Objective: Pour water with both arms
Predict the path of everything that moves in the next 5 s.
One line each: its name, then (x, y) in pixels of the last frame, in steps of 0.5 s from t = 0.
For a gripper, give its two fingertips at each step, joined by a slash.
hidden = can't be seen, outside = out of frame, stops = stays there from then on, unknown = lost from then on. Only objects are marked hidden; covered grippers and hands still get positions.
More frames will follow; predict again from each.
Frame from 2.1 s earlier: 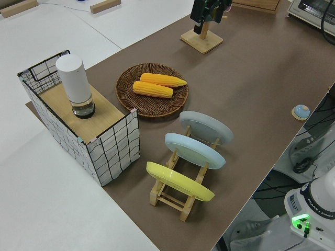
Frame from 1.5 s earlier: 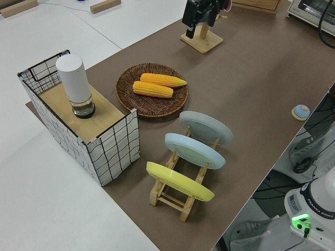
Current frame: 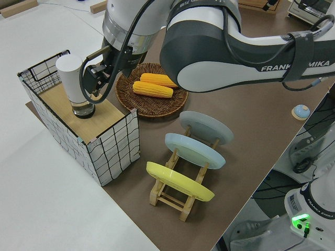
clear water bottle with white sleeve: (76, 86) (76, 86) (76, 86) (75, 86) (74, 85) (74, 85) (74, 84) (72, 77) (72, 66) (72, 54) (75, 42)
robot's left gripper: (126, 75)/(97, 93) (97, 84)/(67, 103) (90, 78)/(63, 97) (88, 76)/(62, 94) (88, 80)/(63, 98) (85, 84)/(65, 99) (83, 85)/(66, 98) (81, 79)/(64, 91) (79, 67)/(60, 80) (79, 59)/(60, 72) (85, 46)/(64, 59)
robot's right gripper: outside/(264, 9) outside/(245, 9) outside/(234, 4) outside/(228, 2) outside/(225, 0) outside outside outside outside outside outside

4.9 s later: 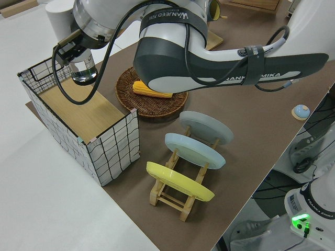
clear water bottle with white sleeve: (73, 43) (86, 34) (99, 24) (117, 20) (142, 25) (171, 31) (200, 37) (213, 49) (226, 60) (228, 60) (231, 60)
pink mug: hidden hidden hidden hidden hidden hidden (254, 62) (245, 70) (237, 78) stops
robot's left gripper: (83, 48)/(63, 61) (95, 37)/(75, 51) (106, 21)/(87, 35) (122, 22)/(104, 35) (151, 28)/(135, 40) (182, 30)/(168, 42) (205, 42)/(192, 52) (220, 57)/(208, 66) (231, 65)/(219, 73) (232, 66)/(219, 74) (236, 65)/(224, 72)
robot's right gripper: outside outside outside outside (281, 10)/(281, 11) (280, 32)/(279, 32) (265, 57)/(265, 57) (254, 70)/(253, 70) (251, 75)/(247, 75) (254, 67)/(239, 66) (269, 33)/(254, 31)

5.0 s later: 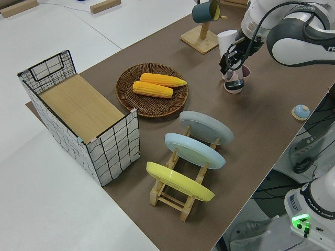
clear water bottle with white sleeve: (231, 60) (243, 66) (256, 72) (257, 80) (257, 80) (257, 79) (255, 78) (253, 78) (251, 77) (253, 78) (257, 78)
robot's left gripper: (236, 65)/(224, 72) (249, 67)/(237, 73) (260, 76)/(248, 82) (263, 85)/(250, 90) (260, 87)/(247, 92) (263, 84)/(250, 90) (261, 85)/(249, 91) (259, 83)/(247, 89) (256, 82)/(244, 88) (262, 83)/(250, 88) (264, 84)/(252, 89)
robot's right gripper: (269, 33)/(254, 31) outside outside outside outside outside stops

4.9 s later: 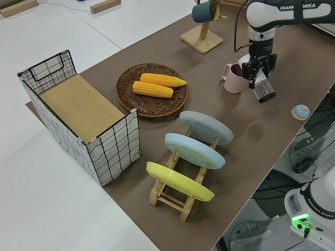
clear water bottle with white sleeve: (257, 78) (257, 79) (257, 79) (258, 79) (258, 78) (258, 77) (257, 75) (256, 73) (255, 71) (237, 64) (215, 55)
robot's left gripper: (264, 84)/(252, 89) (265, 84)/(253, 89) (264, 85)/(253, 90) (265, 85)/(254, 90) (265, 84)/(254, 89) (265, 82)/(254, 87) (264, 80)/(253, 85) (264, 80)/(254, 86) (261, 78)/(251, 84) (242, 69)/(234, 75) (218, 61)/(210, 69)

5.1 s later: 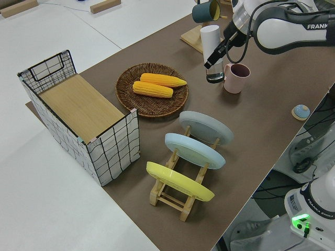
clear water bottle with white sleeve: (213, 54) (178, 40) (144, 25) (116, 22) (100, 39) (84, 57) (74, 72) (73, 84) (72, 86) stops
robot's left gripper: (214, 59)/(206, 67) (186, 36)/(178, 46) (149, 21)/(140, 31) (117, 22)/(104, 33) (98, 39)/(81, 52) (84, 60)/(65, 73) (82, 76)/(63, 89) (81, 84)/(62, 97) (80, 87)/(62, 100) (83, 85)/(60, 102) (86, 82)/(59, 101)

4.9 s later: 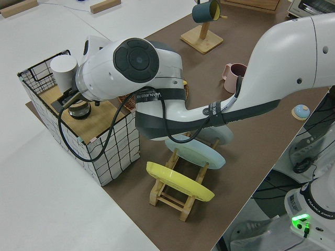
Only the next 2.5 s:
robot's left gripper: (85, 84)/(58, 102) (90, 80)/(63, 99) (105, 94)/(76, 115) (137, 77)/(110, 98) (176, 38)/(152, 54) (205, 20)/(186, 32)

